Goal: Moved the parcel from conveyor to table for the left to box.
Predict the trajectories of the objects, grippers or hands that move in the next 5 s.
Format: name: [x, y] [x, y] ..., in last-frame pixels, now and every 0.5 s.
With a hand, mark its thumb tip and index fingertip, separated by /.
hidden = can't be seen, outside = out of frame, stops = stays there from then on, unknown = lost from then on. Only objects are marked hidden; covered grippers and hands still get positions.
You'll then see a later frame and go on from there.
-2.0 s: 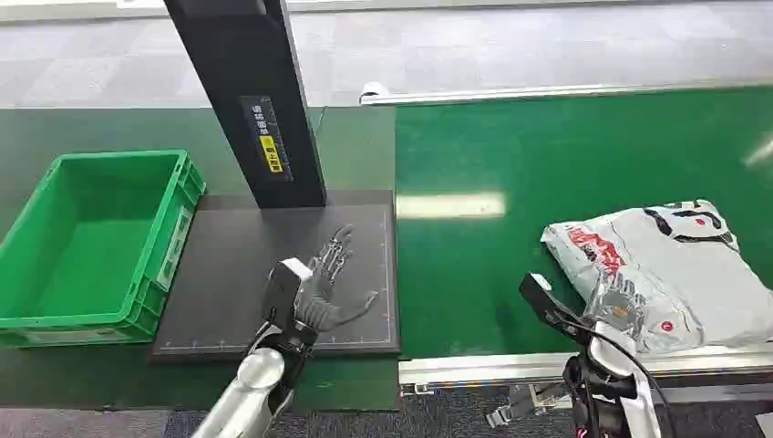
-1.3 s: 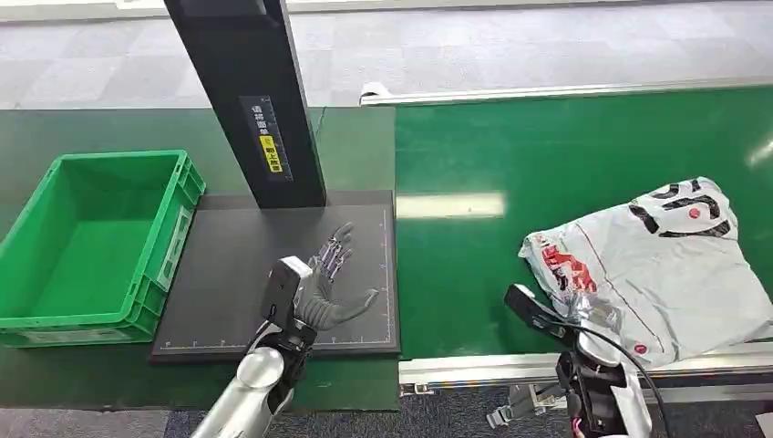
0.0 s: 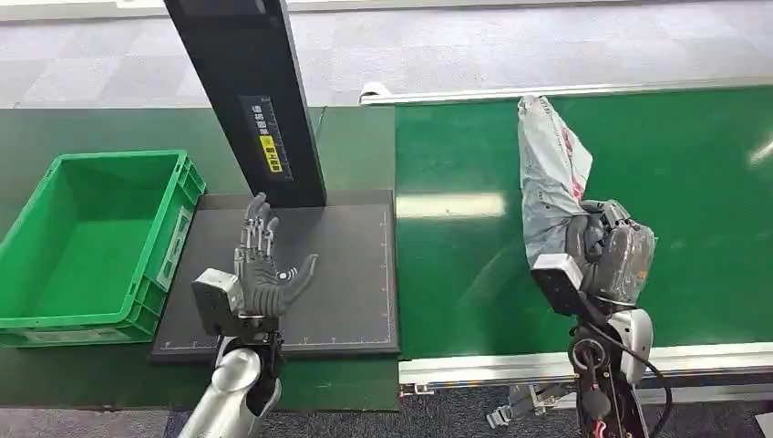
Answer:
white plastic parcel with black and red print: [556, 190] [431, 201] [399, 227] [361, 238] [359, 241] [357, 244] [356, 246] [360, 250] stops
white plastic parcel with red print: hidden hidden hidden hidden hidden hidden [768, 217] [766, 224] [764, 231] [763, 237] [762, 242]
left robot hand: [316, 255]/[263, 194] [273, 227]/[174, 173] [273, 212]/[169, 155] [281, 205]/[180, 150] [284, 200]/[184, 146] [287, 196]/[188, 142] [288, 194]/[191, 141] [286, 199]/[191, 148] [284, 204]/[189, 155] [287, 209]/[195, 158] [313, 224]/[239, 162]
right robot hand: [576, 220]/[585, 203] [440, 242]/[455, 225] [342, 276]/[350, 255] [300, 315]/[306, 293] [293, 320]/[297, 296] [286, 325]/[287, 299] [286, 329]/[278, 297] [309, 325]/[272, 276] [320, 318]/[293, 260] [336, 307]/[337, 231] [373, 279]/[400, 200]

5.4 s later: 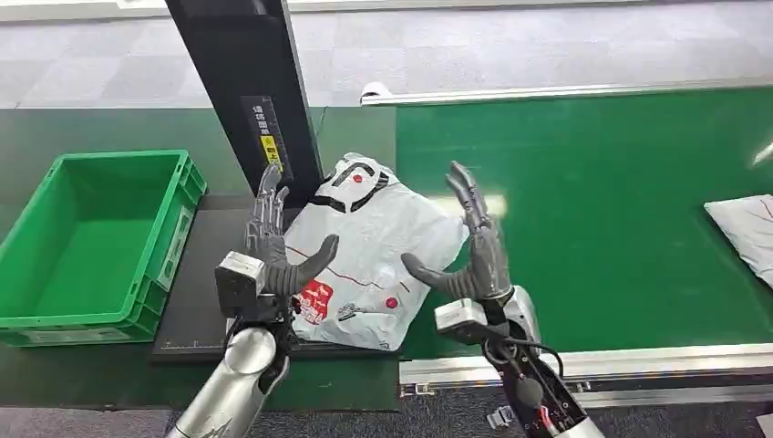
white plastic parcel with black and red print: [362, 252] [361, 254] [360, 257] [359, 259] [357, 266] [340, 240] [255, 186] [123, 143] [77, 187] [55, 199] [41, 206]
white plastic parcel with red print: [761, 246] [758, 250] [755, 254] [750, 258] [746, 261] [740, 265] [734, 268] [725, 269] [717, 269] [708, 270] [700, 271]
left robot hand: [335, 236]/[274, 166] [335, 255]/[302, 193] [336, 273]/[330, 220] [336, 281]/[343, 236] [335, 281]/[337, 252] [314, 263]/[310, 239] [238, 225]/[231, 201] [132, 177]/[114, 151] [84, 180]/[68, 159] [61, 197]/[42, 172] [36, 206]/[10, 157]
right robot hand: [403, 256]/[449, 175] [430, 254]/[482, 174] [456, 251]/[515, 173] [458, 252]/[517, 172] [452, 250]/[511, 168] [454, 249]/[515, 166] [459, 249]/[522, 166] [459, 248]/[520, 164] [452, 250]/[505, 167] [442, 243]/[489, 159] [435, 238]/[479, 154]

